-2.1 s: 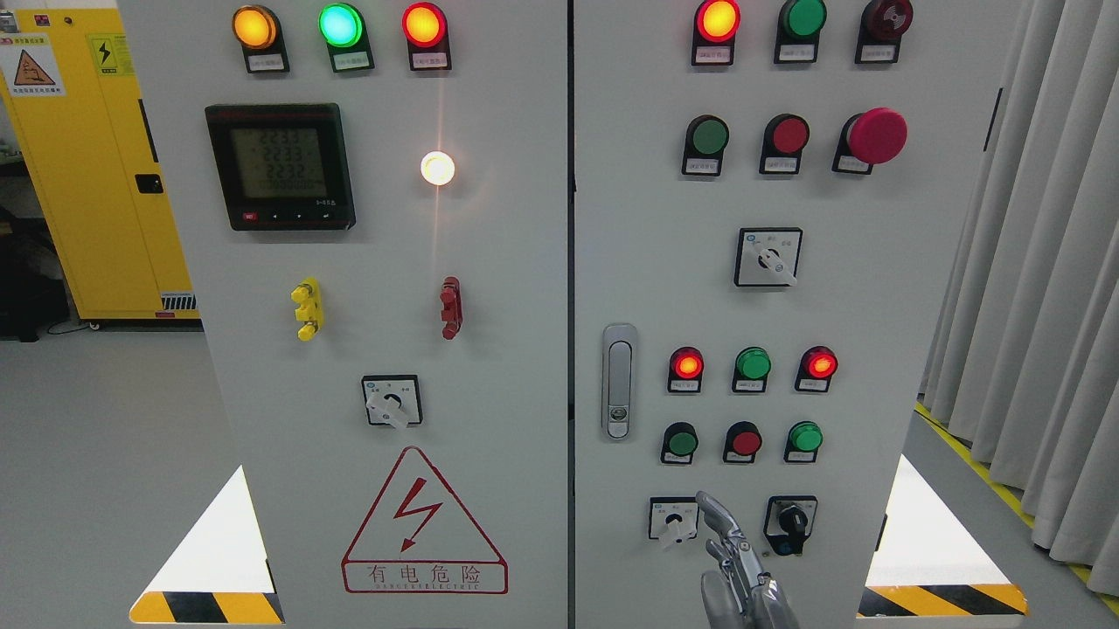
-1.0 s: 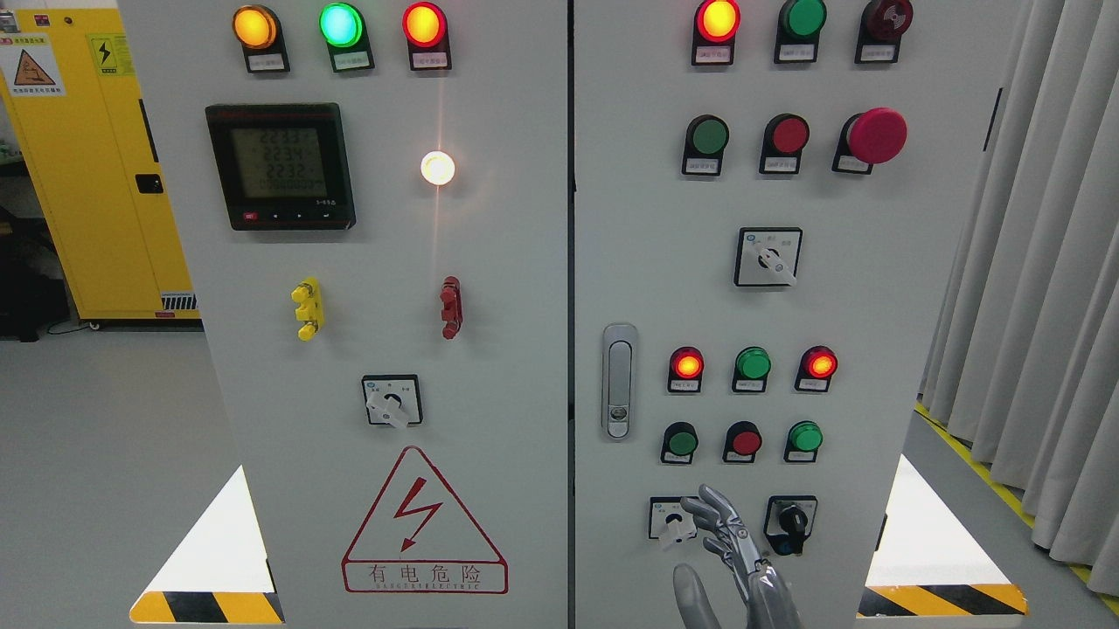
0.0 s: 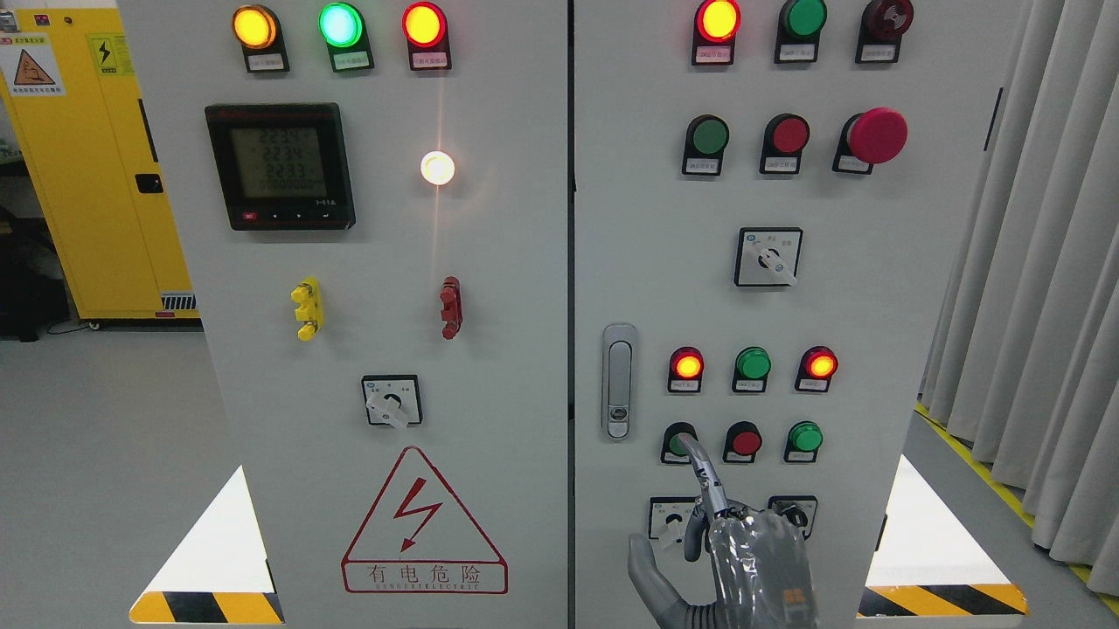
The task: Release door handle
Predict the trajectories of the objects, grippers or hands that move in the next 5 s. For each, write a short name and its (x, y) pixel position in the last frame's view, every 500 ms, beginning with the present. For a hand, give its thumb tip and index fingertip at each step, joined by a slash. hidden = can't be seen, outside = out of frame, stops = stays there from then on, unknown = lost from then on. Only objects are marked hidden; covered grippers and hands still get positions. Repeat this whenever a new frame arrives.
robot hand: (636, 536)/(682, 437) (619, 540)/(656, 439) (607, 528)/(636, 428) (601, 518)/(626, 420) (599, 510)/(619, 414) stops

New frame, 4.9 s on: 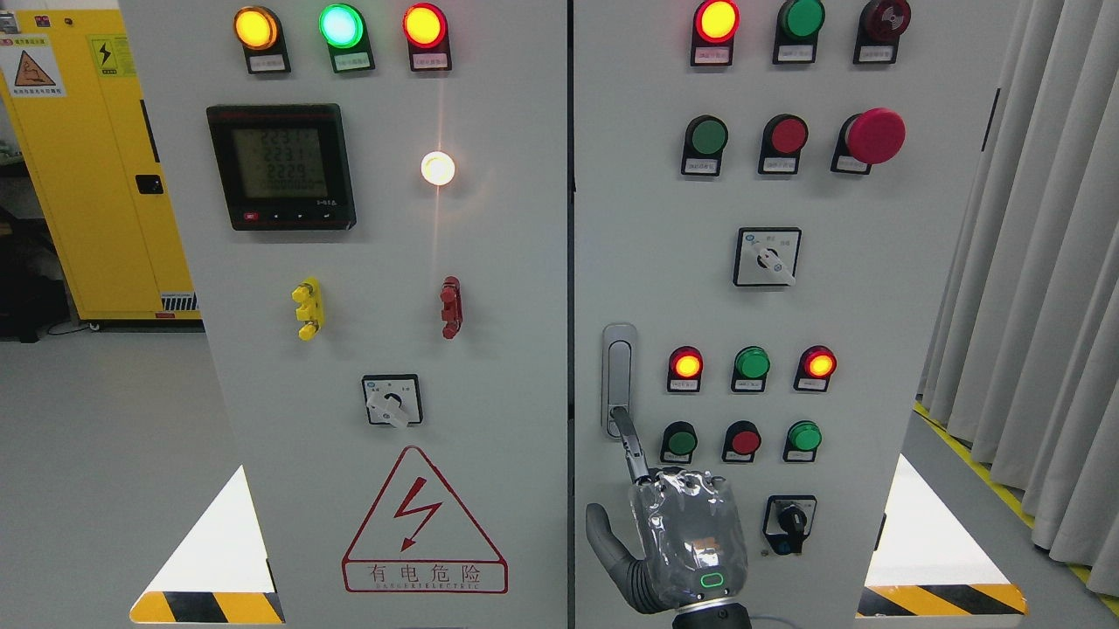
robot hand: (594, 507)/(615, 411) (594, 508)/(615, 411) (594, 510)/(615, 412) (594, 515)/(617, 416) (594, 518)/(617, 419) (594, 521)/(617, 423) (594, 519)/(617, 421) (594, 517)/(617, 420) (597, 511)/(619, 423) (612, 495)/(630, 448) (626, 482)/(652, 484)

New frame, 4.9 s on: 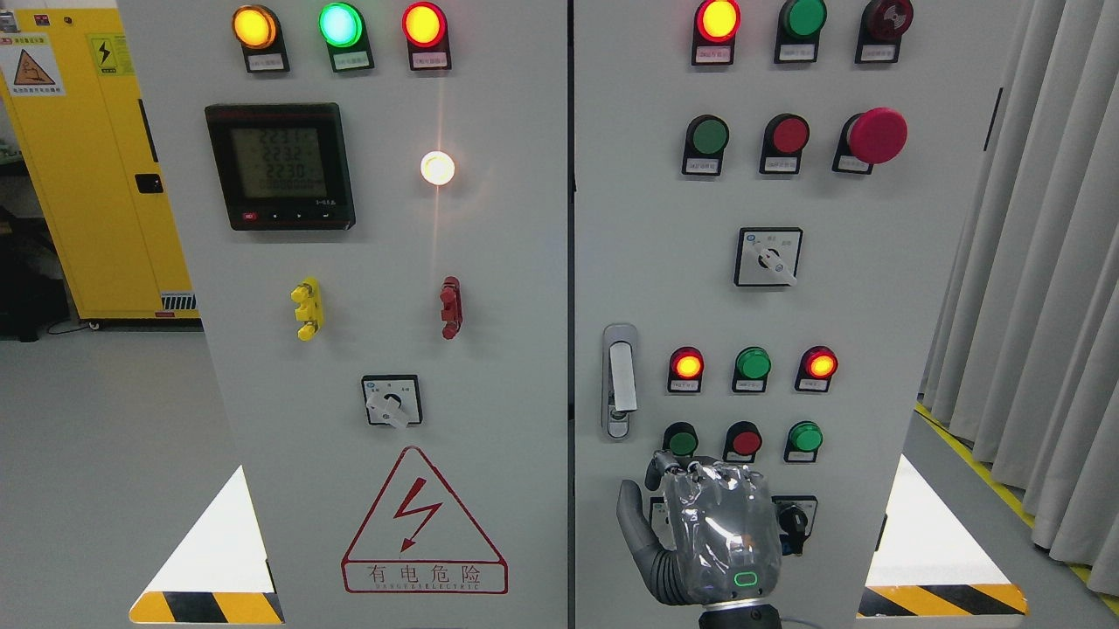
robot hand: (628, 484)/(650, 484) (621, 470)/(661, 483) (613, 457)/(671, 482) (606, 442)/(669, 473) (599, 430)/(662, 460) (598, 422)/(659, 453) (599, 415)/(658, 447) (600, 407)/(656, 440) stops

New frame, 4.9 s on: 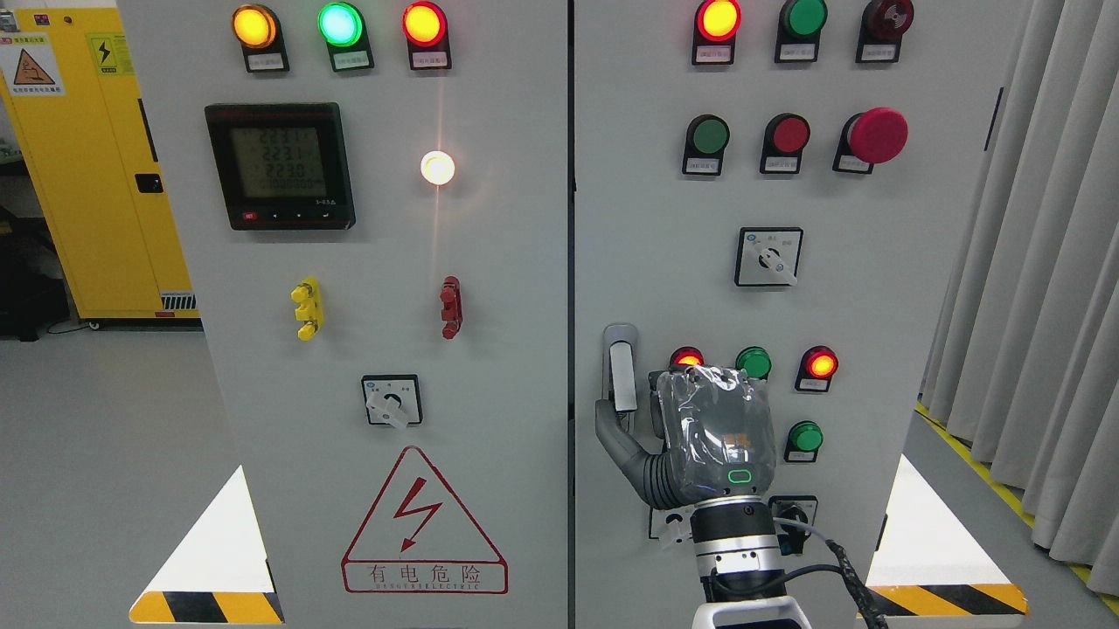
silver door handle: (622, 376) (626, 376) (629, 375) (631, 374) (634, 373) (635, 371) (637, 370) (638, 370) stops
robot hand: (603, 402)/(659, 433) (610, 398)/(661, 433) (615, 396)/(664, 433) (620, 394)/(668, 433) (624, 392)/(670, 433) (628, 391)/(673, 433) (633, 391)/(676, 433) (637, 391)/(679, 433) (641, 389)/(684, 431) (647, 387)/(689, 428) (652, 384)/(694, 425)

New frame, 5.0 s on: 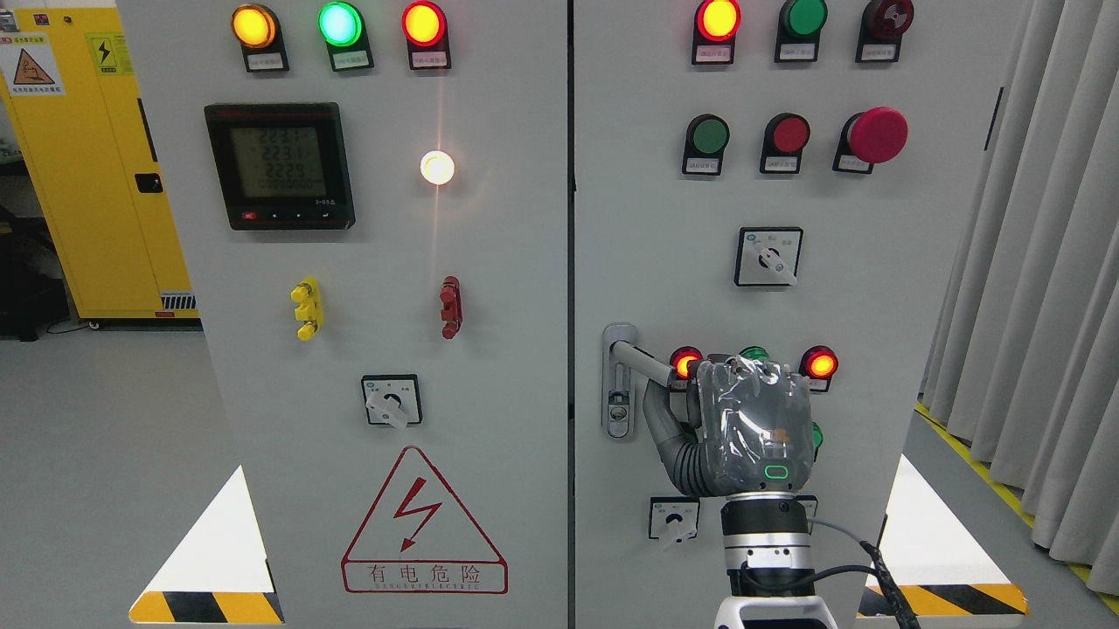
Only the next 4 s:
robot hand: (652, 384)/(694, 425) (654, 383)/(696, 421) (656, 381)/(696, 419) (657, 379)/(697, 419) (659, 378)/(699, 419) (661, 378)/(701, 418) (673, 396)/(708, 427) (701, 432)/(727, 420) (728, 467)/(746, 413)

